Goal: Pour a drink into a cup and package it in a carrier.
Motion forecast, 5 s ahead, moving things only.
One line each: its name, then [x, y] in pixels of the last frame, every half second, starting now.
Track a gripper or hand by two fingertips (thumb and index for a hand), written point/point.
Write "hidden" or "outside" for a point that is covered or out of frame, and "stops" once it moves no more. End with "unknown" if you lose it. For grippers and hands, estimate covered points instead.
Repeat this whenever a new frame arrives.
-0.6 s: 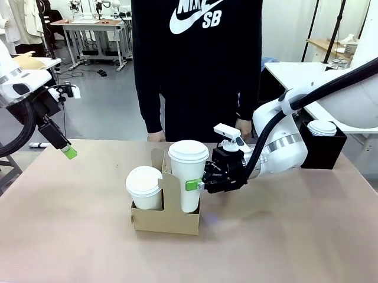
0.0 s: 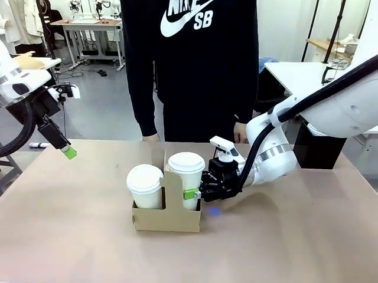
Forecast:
white lidded paper cup: [187, 185] [188, 191] [188, 195] [189, 195] [189, 195] [189, 195] [189, 195] [189, 195] [189, 195] [189, 195] [190, 181]
white lidded paper cup: [147, 194] [149, 192] [149, 192] [148, 193] [148, 193] [148, 193] [148, 193] [148, 193] [148, 193] [148, 193] [152, 176]
brown cardboard cup carrier: [167, 200] [167, 199] [167, 199] [167, 199] [167, 199] [167, 199] [167, 199] [167, 199] [167, 199] [167, 199] [169, 185]
hand on the left: [159, 149]/[155, 152] [173, 147]/[168, 150] [187, 143]/[182, 146] [187, 141]/[182, 143] [188, 141]/[183, 142] [187, 141]/[183, 142] [187, 141]/[182, 142] [186, 141]/[182, 142] [197, 118]/[196, 122] [179, 158]/[171, 161] [176, 150]/[170, 153]
hand on the right: [237, 141]/[242, 143] outside [251, 125]/[255, 129] [255, 140]/[259, 141] [253, 140]/[258, 141] [252, 141]/[257, 142] [250, 142]/[256, 142] [250, 142]/[255, 142] [252, 142]/[256, 143] [256, 136]/[255, 138] [244, 122]/[242, 125]
robot's right gripper: [171, 182]/[183, 194] [174, 189]/[190, 204] [175, 188]/[192, 204] [192, 175]/[207, 192] [239, 155]/[243, 168] [291, 158]/[283, 162] [304, 157]/[292, 162] stops

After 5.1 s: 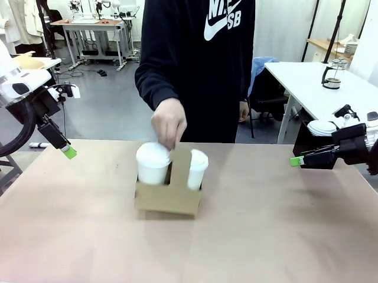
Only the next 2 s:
white lidded paper cup: [190, 177] [243, 144] [296, 111] [348, 78] [354, 79]
white lidded paper cup: [152, 172] [210, 141] [268, 110] [326, 79] [336, 79]
brown cardboard cup carrier: [169, 182] [225, 149] [281, 116] [337, 83] [344, 82]
hand on the left: [177, 145]/[171, 149] [234, 116]/[232, 119] [291, 87]/[292, 89] [348, 58]/[352, 60] [358, 59]/[362, 60]
hand on the right: [240, 119]/[239, 121] [270, 100]/[271, 103] [299, 82]/[302, 84] [329, 63]/[334, 65] [338, 62]/[343, 65]

